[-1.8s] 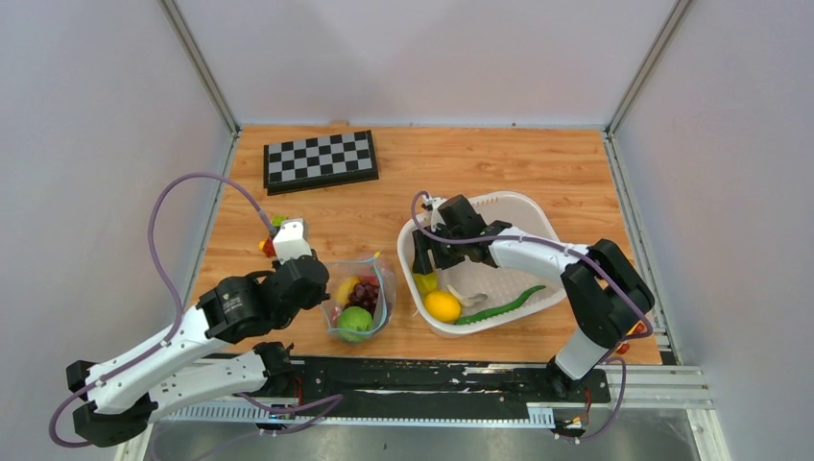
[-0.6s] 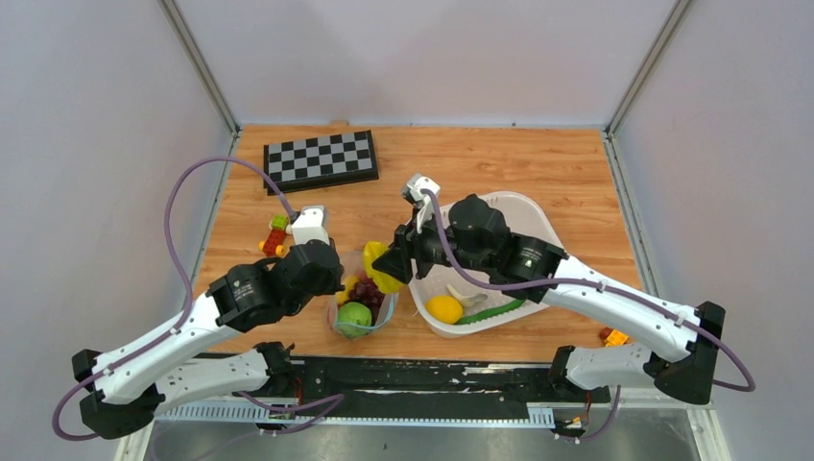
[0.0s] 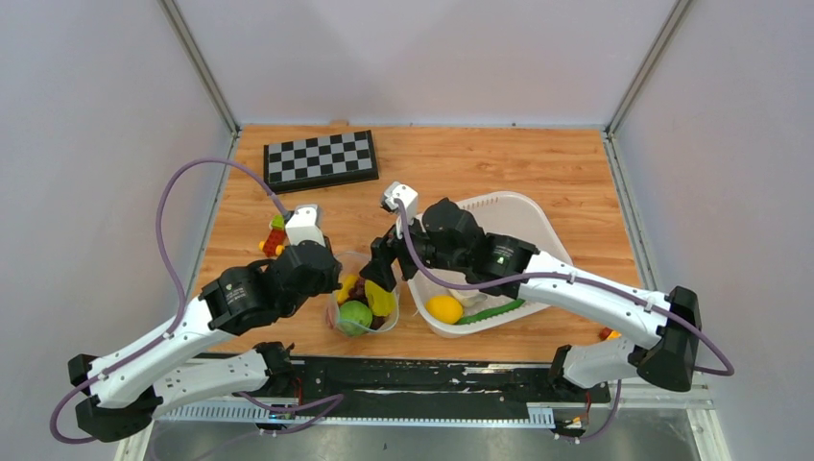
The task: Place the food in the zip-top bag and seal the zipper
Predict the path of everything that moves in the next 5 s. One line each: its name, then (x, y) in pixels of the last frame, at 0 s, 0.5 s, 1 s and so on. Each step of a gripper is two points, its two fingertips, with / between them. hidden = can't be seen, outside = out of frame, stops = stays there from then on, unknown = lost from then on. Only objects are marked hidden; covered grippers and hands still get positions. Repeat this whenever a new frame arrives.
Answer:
white plastic basket: (483, 262) (483, 262) (483, 262) (472, 238) (459, 213) stops
white garlic bulb: (468, 297) (468, 297) (468, 297) (466, 279) (457, 243) (460, 240) hidden (462, 224) (461, 215) (433, 209) (399, 239)
yellow lemon: (444, 308) (444, 308) (444, 308) (443, 286) (432, 255) (431, 254) (426, 251) stops
long green chili pepper: (501, 307) (501, 307) (501, 307) (504, 269) (486, 241) stops
bunch of dark red grapes: (365, 299) (365, 298) (365, 298) (363, 297) (358, 294) (352, 292) (350, 291) (350, 290) (350, 290) stops
robot's left gripper: (339, 264)/(339, 264) (340, 264)/(340, 264) (336, 264)/(336, 264) (334, 261)/(334, 261) (321, 258)/(321, 258) (318, 258)/(318, 258) (317, 257)/(317, 257) (318, 257)/(318, 257) (321, 259)/(321, 259) (334, 259)/(334, 259) (336, 261)/(336, 261)
robot's right gripper: (361, 271)/(382, 247) (437, 255)/(460, 247) (486, 290)/(515, 286) (458, 202)/(485, 197) (434, 207)/(450, 190) (453, 227)/(477, 218) (448, 252)/(471, 245) (453, 238)/(456, 238) (455, 198)/(458, 198) (433, 206)/(435, 205) (360, 293)/(361, 290)

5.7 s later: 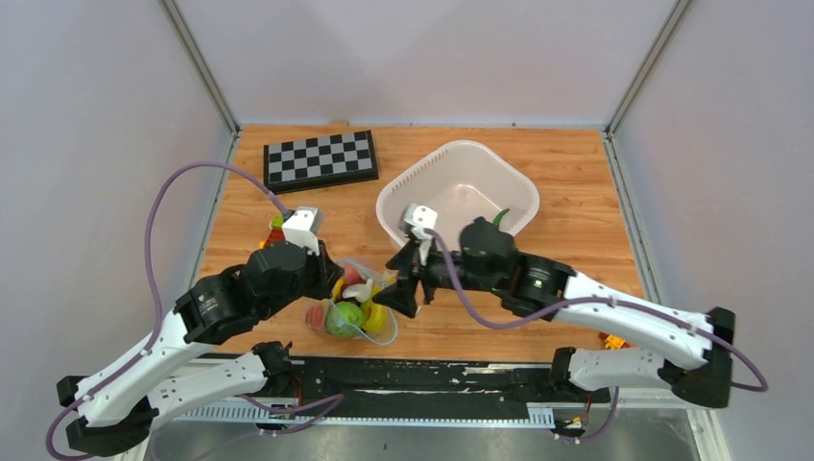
clear zip-top bag: (354, 302) (355, 304) (361, 318) (362, 318) (362, 317) (356, 313) (362, 315) (373, 323) (388, 322) stops
yellow star fruit: (375, 313) (378, 312) (377, 335) (377, 336) (377, 335) (373, 330) (379, 332) (385, 343) (403, 341) stops
white garlic bulb: (360, 290) (365, 293) (366, 310) (366, 311) (366, 309) (364, 304) (370, 306) (381, 315) (399, 315) stops
round green fruit: (345, 320) (346, 322) (342, 333) (343, 332) (344, 330) (341, 326) (347, 327) (355, 332) (370, 334) stops
bunch of dark red grapes: (354, 303) (355, 304) (358, 319) (359, 320) (360, 318) (356, 313) (361, 315) (370, 321) (385, 320) stops
robot's left gripper: (343, 269)/(343, 269) (352, 275)/(352, 275) (348, 279)/(348, 279) (356, 282)/(356, 282) (351, 278)/(351, 278) (349, 274)/(349, 274) (353, 276)/(353, 276) (374, 285)/(374, 285) (386, 284)/(386, 284) stops
robot's right gripper: (373, 297)/(385, 266) (421, 294)/(439, 264) (420, 311)/(431, 277) (412, 317)/(416, 294) (404, 320)/(405, 307) (416, 315)/(420, 290) (419, 313)/(423, 288) (425, 312)/(429, 290) (429, 331)/(430, 308) (424, 332)/(424, 310) (416, 318)/(416, 307)

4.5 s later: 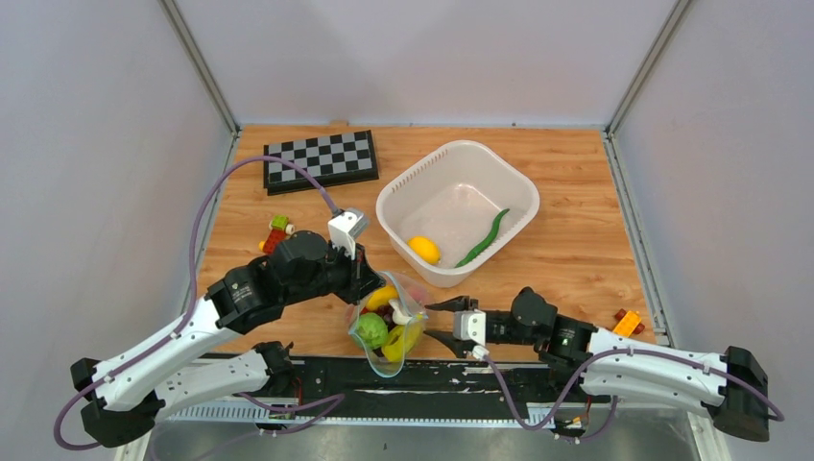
clear zip-top bag: (388, 321) (387, 321) (386, 319) (387, 314) (392, 309) (393, 308) (396, 306) (399, 304) (403, 302) (399, 294) (396, 305)
yellow star fruit: (402, 340) (402, 340) (401, 337) (403, 332) (407, 326) (409, 324) (412, 320) (415, 317) (417, 313) (412, 307) (418, 306)
white garlic bulb: (401, 312) (401, 311) (402, 308) (405, 303) (408, 297) (408, 295) (407, 291) (407, 288) (408, 286) (411, 283) (428, 287)
round green fruit: (370, 331) (370, 330) (367, 330) (370, 330) (375, 329) (378, 328) (382, 328) (386, 327) (388, 326) (378, 310) (361, 304)
bunch of dark red grapes: (387, 317) (387, 316) (386, 315) (387, 312) (390, 308) (391, 307) (392, 304) (393, 302) (397, 300) (395, 294) (391, 305)
robot's left gripper: (384, 281)/(384, 281) (384, 280)/(384, 280) (373, 277)/(384, 283) (337, 284)/(363, 310) (328, 301)/(346, 336) (361, 294)/(375, 328) (362, 296)/(372, 330) (367, 300)/(375, 335) (377, 313)/(381, 334) (367, 305)/(367, 305) (339, 290)/(339, 290)
robot's right gripper: (423, 331)/(423, 310) (415, 317)/(416, 307) (421, 308)/(421, 307) (424, 300)/(425, 298) (429, 288)/(430, 287) (429, 283)/(429, 282) (435, 277)/(435, 276) (433, 274)/(434, 273) (434, 273)/(435, 272) (441, 271)/(441, 270) (465, 278)/(466, 277)

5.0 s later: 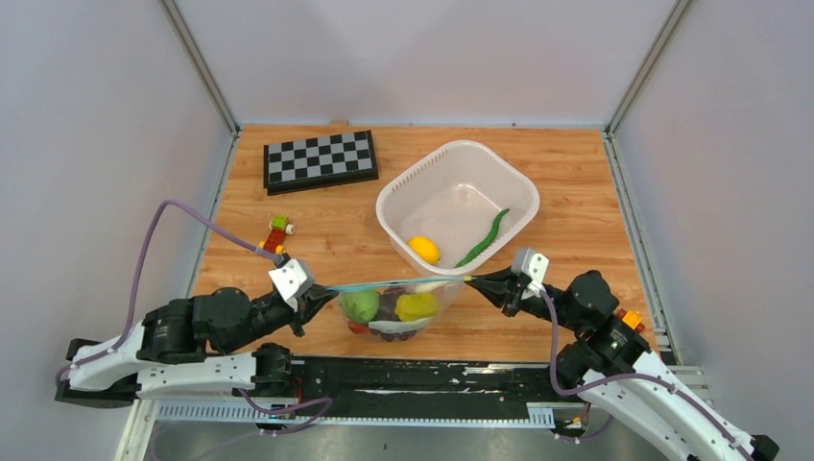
clear zip-top bag: (396, 306) (404, 298) (398, 291) (382, 291) (380, 294) (381, 294) (380, 292) (379, 294) (380, 293) (386, 298) (392, 299)
yellow star fruit: (417, 306) (425, 312) (418, 305) (398, 311) (395, 314) (395, 315) (397, 313) (396, 313) (397, 312) (406, 311) (416, 308)
white garlic bulb: (427, 287) (432, 290) (425, 285) (407, 290) (405, 294) (406, 294) (406, 293) (404, 294) (404, 292) (415, 292) (425, 289)
round green fruit: (360, 304) (372, 303) (365, 294) (350, 289) (351, 288) (352, 288) (353, 288) (351, 288) (351, 289) (354, 295) (359, 298)
bunch of dark red grapes: (390, 306) (401, 300) (395, 292) (379, 294) (377, 297) (379, 297) (379, 296) (378, 297) (378, 296) (384, 300) (391, 302)
robot's right gripper: (465, 278)/(466, 277) (464, 283)/(465, 282) (459, 281)/(459, 279) (444, 293)/(449, 278) (443, 314)/(446, 288) (428, 325)/(429, 297) (426, 303)/(428, 287) (425, 308)/(428, 289) (426, 301)/(427, 296) (441, 290)/(442, 288) (445, 288)/(445, 286)

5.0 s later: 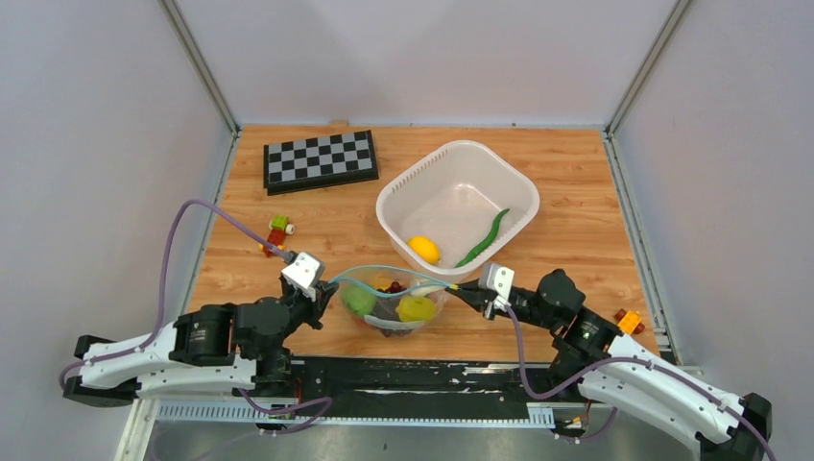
clear zip-top bag: (392, 299) (395, 298) (403, 302) (409, 304) (407, 306) (407, 307) (407, 307) (406, 308) (405, 308) (404, 308) (412, 308)
yellow star fruit: (416, 308) (420, 316) (428, 317) (433, 318) (432, 320) (432, 321) (434, 316) (429, 311) (429, 312) (430, 312) (440, 307)
round green fruit: (359, 298) (364, 308) (377, 313) hidden (380, 315) (379, 316) (378, 314) (375, 312) (375, 313) (375, 313) (384, 314)
bunch of dark red grapes: (390, 302) (393, 306) hidden hidden (404, 318) (404, 320) (404, 315) (401, 316) (401, 316) (401, 316) (412, 314)
robot's left gripper: (338, 283)/(338, 283) (316, 262)/(346, 283) (424, 272)/(441, 309) (454, 281)/(461, 306) (454, 281)/(457, 301) (459, 292)/(460, 296) (454, 289)/(454, 290) (424, 284)/(424, 286) stops
robot's right gripper: (445, 288)/(445, 287) (438, 289)/(438, 288) (446, 289)/(446, 288) (450, 294)/(450, 292) (449, 296)/(449, 295) (449, 297)/(449, 296) (451, 294)/(451, 292) (452, 290)/(452, 288) (442, 304)/(444, 286) (432, 297)/(433, 286) (439, 282)/(440, 281)

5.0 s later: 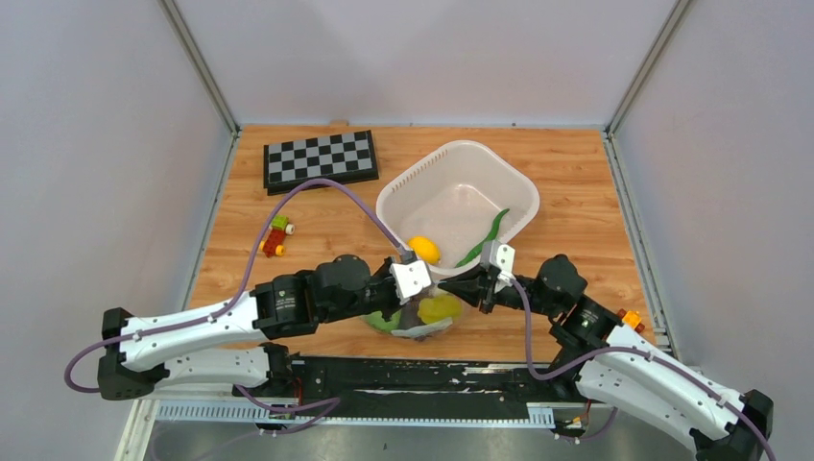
clear zip-top bag: (412, 308) (417, 311) (425, 305) (425, 302) (424, 301) (422, 303) (419, 308) (420, 308) (420, 308) (413, 308) (398, 299)
yellow star fruit: (440, 307) (443, 306) (450, 299) (450, 298) (449, 297) (448, 300) (449, 306) (449, 307) (449, 307) (440, 307) (415, 295)
white garlic bulb: hidden (445, 289) (453, 283) (453, 283) (453, 282) (452, 284) (447, 290) (445, 290) (445, 290) (438, 291) (420, 281)
round green fruit: (384, 315) (389, 312) (395, 306) (394, 301) (393, 299) (392, 301) (393, 313) (394, 316) (394, 316) (387, 315) (364, 299)
bunch of dark red grapes: (412, 315) (417, 312) (423, 307) (424, 304) (422, 303) (422, 305) (420, 313) (421, 315) (421, 315) (415, 317) (396, 309)
robot's left gripper: (426, 286)/(427, 287) (406, 284)/(406, 286) (397, 280)/(398, 281) (388, 276)/(388, 277) (376, 275)/(377, 276) (366, 274)/(368, 277) (346, 259)/(368, 286) (372, 288)/(383, 318) (373, 297)/(376, 303) (338, 251)/(366, 287) (300, 235)/(339, 255)
robot's right gripper: (438, 283)/(439, 281) (447, 276)/(448, 275) (456, 268)/(457, 267) (457, 266)/(458, 265) (458, 264)/(459, 263) (457, 265)/(458, 264) (446, 282)/(446, 280) (450, 277)/(451, 276) (450, 277)/(451, 275) (438, 286)/(438, 284) (386, 242)/(386, 241)

